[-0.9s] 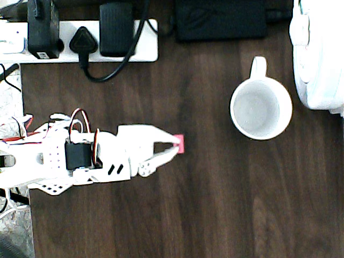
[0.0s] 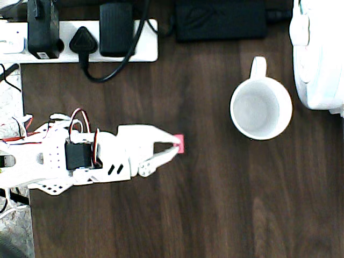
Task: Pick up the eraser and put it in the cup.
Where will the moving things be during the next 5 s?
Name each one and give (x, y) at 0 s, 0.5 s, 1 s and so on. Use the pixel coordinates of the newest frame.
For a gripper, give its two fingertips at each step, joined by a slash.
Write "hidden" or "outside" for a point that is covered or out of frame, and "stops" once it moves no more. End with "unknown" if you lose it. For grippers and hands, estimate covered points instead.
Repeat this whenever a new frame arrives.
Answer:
pink eraser: (178, 144) (178, 144) (178, 144) (178, 144) (178, 144) (180, 142) (180, 142) (180, 141) (181, 137) (200, 118) (246, 96)
white robot gripper: (180, 141)/(178, 148) (177, 144)/(176, 156) (174, 148)/(173, 164) (174, 143)/(175, 170) (174, 137)/(176, 169) (176, 135)/(179, 163) (176, 136)/(179, 151) (178, 135)/(180, 148) (181, 131)/(183, 143) (207, 109)/(210, 123) (251, 87)/(254, 101)

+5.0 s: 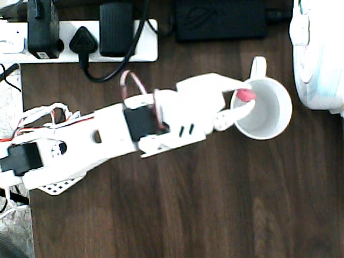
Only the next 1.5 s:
pink eraser: (246, 96) (253, 111) (252, 117) (252, 119)
white robot gripper: (251, 87)/(254, 101) (265, 100)/(270, 127) (213, 118)/(214, 131) (185, 134)/(184, 140)

